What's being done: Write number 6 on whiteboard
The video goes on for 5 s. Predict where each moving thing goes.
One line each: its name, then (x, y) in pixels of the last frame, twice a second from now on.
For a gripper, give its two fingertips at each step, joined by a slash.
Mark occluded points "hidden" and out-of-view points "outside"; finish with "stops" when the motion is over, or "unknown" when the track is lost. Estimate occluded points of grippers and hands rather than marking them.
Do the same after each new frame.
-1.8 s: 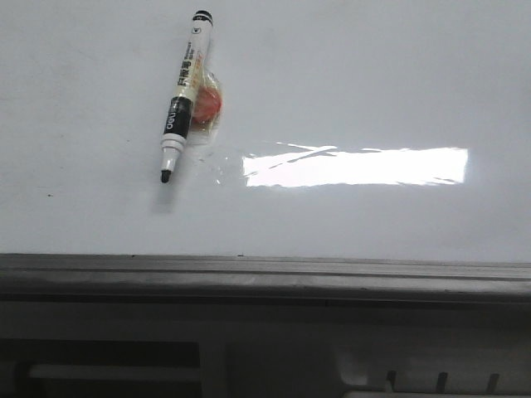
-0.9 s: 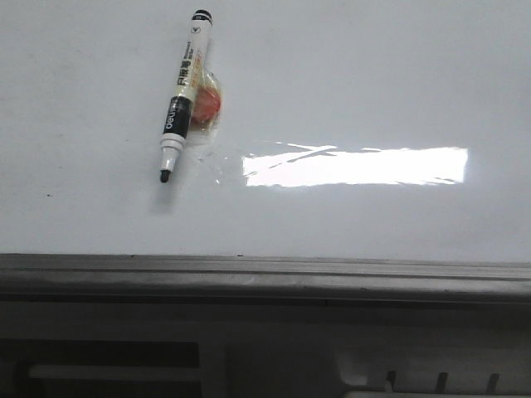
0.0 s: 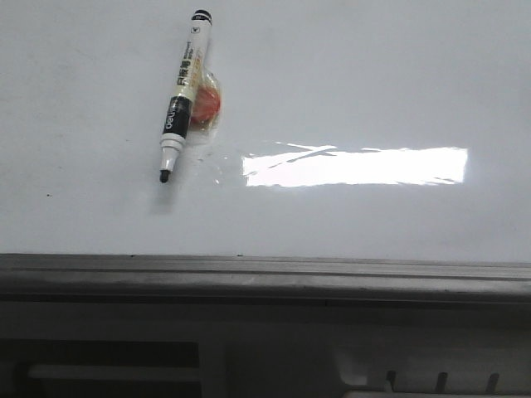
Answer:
whiteboard marker with taped red magnet: (188, 96) (188, 96) (184, 91) (187, 92) (187, 92) (187, 92) (199, 116) (211, 141) (221, 160) (215, 166) (204, 178)
left gripper: outside outside outside (41, 73)/(0, 91) (164, 106)/(110, 124) (197, 143)/(149, 153) (174, 175)/(141, 164) (151, 207)/(133, 174) (133, 232)/(127, 182) (130, 241)/(125, 190) (122, 245)/(121, 185)
right gripper: outside outside outside outside outside outside outside outside (300, 128)/(326, 121) (181, 156)/(219, 152) (156, 154)/(191, 158)

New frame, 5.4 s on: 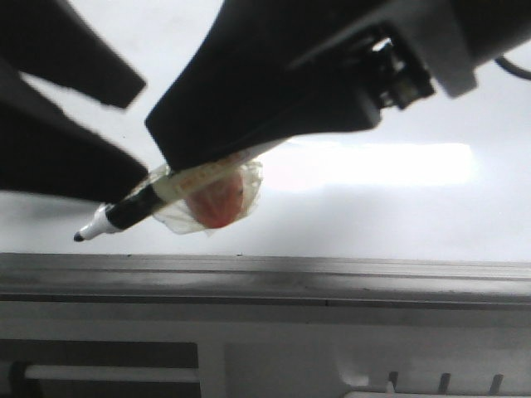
whiteboard marker with taped red magnet: (206, 175) (495, 7) (472, 42) (450, 76) (454, 119) (481, 151) (448, 90) (408, 75) (301, 171) (279, 218) (284, 217)
left gripper: (133, 186)/(135, 95) outside outside outside outside outside outside outside (41, 187)/(62, 86) (208, 305)/(203, 204) (218, 305)/(208, 226)
right gripper: (161, 146)/(194, 153) outside outside outside (432, 92)/(453, 100) (455, 126)/(477, 133) (427, 66)/(448, 74) (382, 43)/(407, 54) (254, 139)/(293, 150) (212, 206)/(253, 201) (213, 181)/(258, 176)

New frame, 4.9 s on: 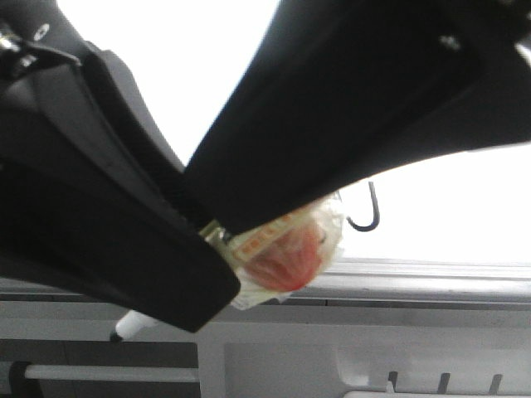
whiteboard marker with taped red magnet: (282, 220) (292, 207) (228, 50) (213, 63) (199, 72) (195, 69) stops
left gripper: (217, 308)/(207, 226) (219, 296)/(212, 228) (232, 81)/(202, 90) (223, 91)/(192, 98) (220, 94)/(179, 101) (239, 72)/(160, 90) outside outside outside outside outside
right gripper: (209, 207)/(251, 202) (231, 76)/(286, 70) outside outside outside outside outside outside outside outside outside

